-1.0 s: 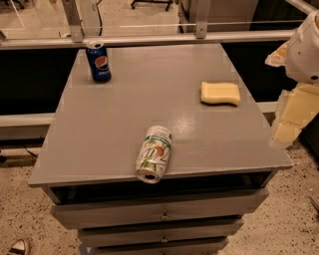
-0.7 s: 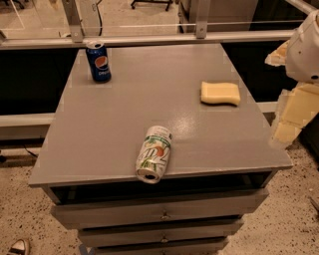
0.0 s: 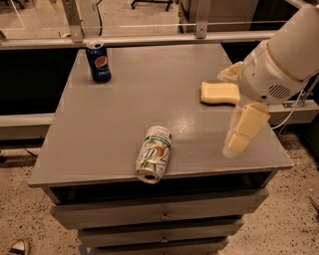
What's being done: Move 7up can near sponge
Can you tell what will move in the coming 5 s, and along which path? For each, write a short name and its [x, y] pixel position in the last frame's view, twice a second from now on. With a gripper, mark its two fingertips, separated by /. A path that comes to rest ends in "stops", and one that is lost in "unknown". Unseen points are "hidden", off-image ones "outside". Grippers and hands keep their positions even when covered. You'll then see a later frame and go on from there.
white and green 7up can: [154, 154] [154, 154] [154, 154] [154, 154] [154, 154] [151, 153] [146, 148] [155, 127] [164, 100] [170, 77] [175, 66]
robot gripper with yellow fingers: [218, 77]/[228, 155] [170, 84]/[198, 158] [140, 96]/[186, 164] [126, 112]/[184, 173] [116, 124]/[181, 179] [122, 139]/[166, 173] [128, 141]/[157, 166] [139, 120]/[158, 145] [151, 91]/[164, 117] [157, 69]/[166, 94] [163, 56]/[168, 80]

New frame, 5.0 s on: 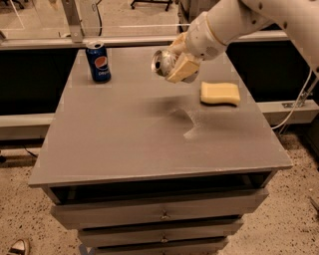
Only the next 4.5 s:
white and green 7up can: [175, 66] [182, 59] [189, 58] [195, 59] [202, 59] [205, 60] [206, 63] [207, 65] stops
robot gripper with yellow fingers: [163, 56]/[168, 80] [172, 48]/[174, 72] [180, 47]/[180, 68] [187, 48]/[186, 66] [194, 49]/[192, 64] [197, 49]/[195, 64] [199, 52]/[197, 66] [201, 55]/[197, 69] [202, 57]/[196, 73] [209, 57]/[201, 84]

